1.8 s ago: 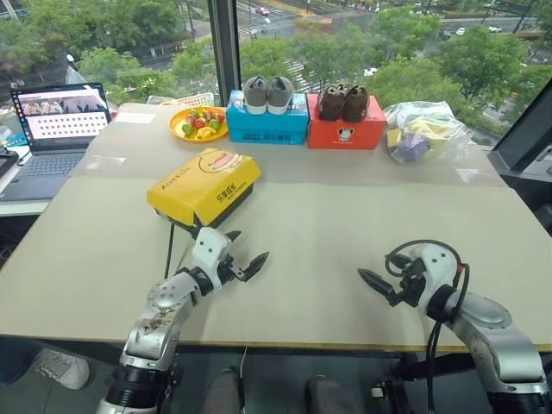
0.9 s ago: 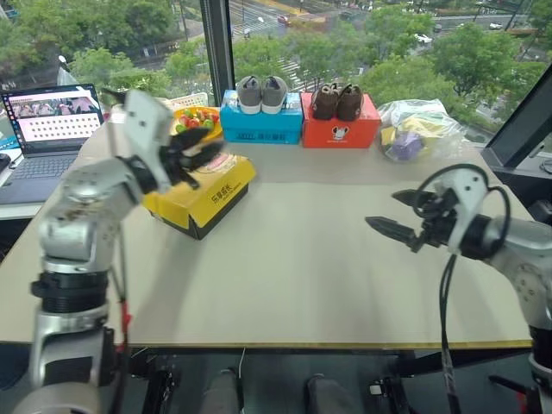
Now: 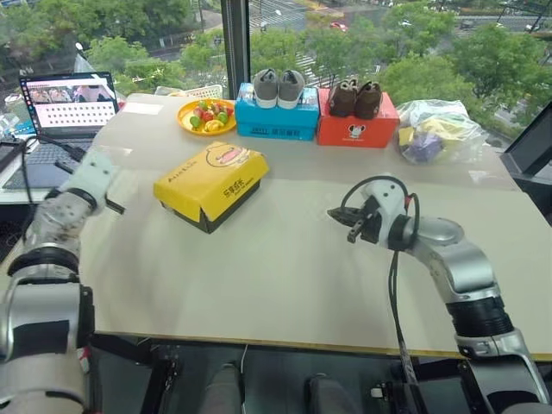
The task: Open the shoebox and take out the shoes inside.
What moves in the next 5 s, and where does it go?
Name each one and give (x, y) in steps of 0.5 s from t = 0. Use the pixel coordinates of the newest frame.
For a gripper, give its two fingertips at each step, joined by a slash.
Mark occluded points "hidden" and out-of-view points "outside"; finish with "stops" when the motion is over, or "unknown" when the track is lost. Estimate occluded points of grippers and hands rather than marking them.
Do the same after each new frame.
yellow shoebox: (205, 189) (229, 185) (244, 185) (257, 185) (265, 188) (281, 231) (290, 247) (292, 250) (292, 250) (292, 250) (285, 248)
left gripper: (100, 164)/(105, 173) (179, 190)/(184, 198) (186, 195)/(191, 199) (198, 192)/(203, 194) (231, 207)/(235, 208) (235, 246)/(241, 247) (224, 273)/(230, 275) (204, 245)/(214, 262) (199, 213)/(210, 251) (202, 189)/(212, 240) (204, 203)/(213, 253)
right gripper: (333, 210)/(327, 212) (364, 209)/(358, 210) (343, 198)/(343, 201) (319, 191)/(323, 196) (304, 207)/(302, 215) (320, 261)/(314, 273) (345, 281)/(341, 286) (392, 260)/(383, 273) (383, 236)/(372, 260) (360, 256)/(355, 261) (331, 260)/(329, 264)

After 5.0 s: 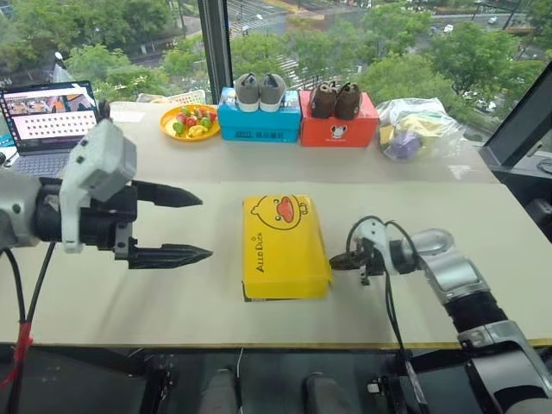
yellow shoebox: (285, 248) (275, 241) (261, 239) (255, 244) (250, 249) (248, 250) (248, 250) (248, 250) (248, 250) (248, 250) (245, 246)
left gripper: (204, 203)/(213, 253) (135, 182)/(158, 234) (100, 172)/(130, 224) (131, 167)/(154, 215) (161, 162)/(177, 206) (169, 166)/(184, 208) (169, 170)/(185, 211) (162, 172)/(181, 213) (156, 173)/(177, 214) (154, 170)/(175, 212) (155, 168)/(176, 210)
right gripper: (331, 260)/(329, 264) (279, 221)/(276, 227) (230, 207)/(227, 212) (264, 210)/(257, 226) (298, 212)/(288, 240) (296, 207)/(287, 239) (253, 216)/(260, 253) (234, 222)/(254, 258) (236, 227)/(262, 256) (240, 240)/(267, 260) (243, 241)/(266, 256)

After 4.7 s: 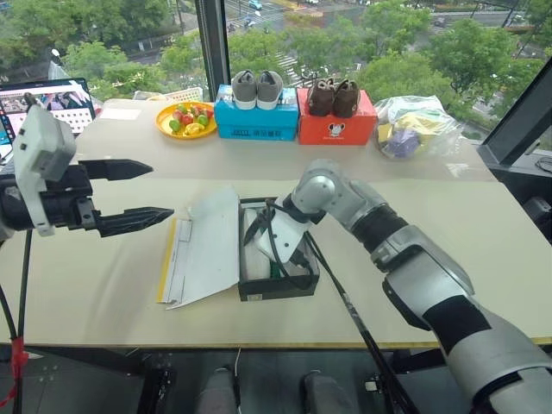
yellow shoebox: (248, 250) (243, 244) (238, 238) (233, 239) (233, 244) stops
green shoe with white sole: (260, 244) (252, 241) (245, 238) (236, 225) (261, 165) (336, 146) (383, 224) (387, 233) stops
green shoe with white sole: (284, 248) (276, 248) (269, 248) (261, 252) (261, 258) (267, 260) stops
left gripper: (154, 169)/(174, 211) (156, 167)/(176, 209) (158, 164)/(179, 206) (161, 164)/(182, 205) (172, 161)/(191, 203) (190, 158)/(205, 199) (201, 159)/(214, 199) (200, 161)/(213, 201) (201, 159)/(214, 198) (193, 174)/(206, 214) (187, 183)/(199, 224)
right gripper: (243, 246)/(269, 261) (242, 238)/(263, 253) (241, 229)/(258, 245) (235, 207)/(244, 221) (263, 145)/(265, 156) (346, 129)/(347, 135) (388, 193)/(385, 204) (382, 164)/(368, 193) (289, 204)/(294, 244) (247, 239)/(256, 280) (242, 257)/(249, 283)

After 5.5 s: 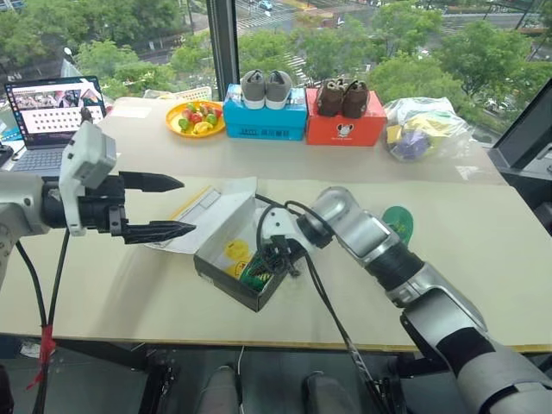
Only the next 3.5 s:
yellow shoebox: (236, 243) (226, 229) (221, 238) (226, 236) stops
green shoe with white sole: (266, 261) (233, 232) (229, 223) (275, 166) (319, 167) (338, 231) (317, 220) (317, 220)
left gripper: (185, 185)/(197, 227) (183, 183)/(196, 224) (183, 180)/(197, 222) (191, 178)/(204, 220) (199, 180)/(210, 221) (204, 181)/(215, 222) (209, 179)/(219, 220) (145, 171)/(170, 191)
right gripper: (248, 270)/(252, 275) (210, 209)/(213, 213) (216, 204)/(217, 209) (267, 134)/(270, 139) (303, 152)/(308, 156) (329, 248)/(337, 251) (320, 179)/(322, 215) (379, 174)/(370, 202)

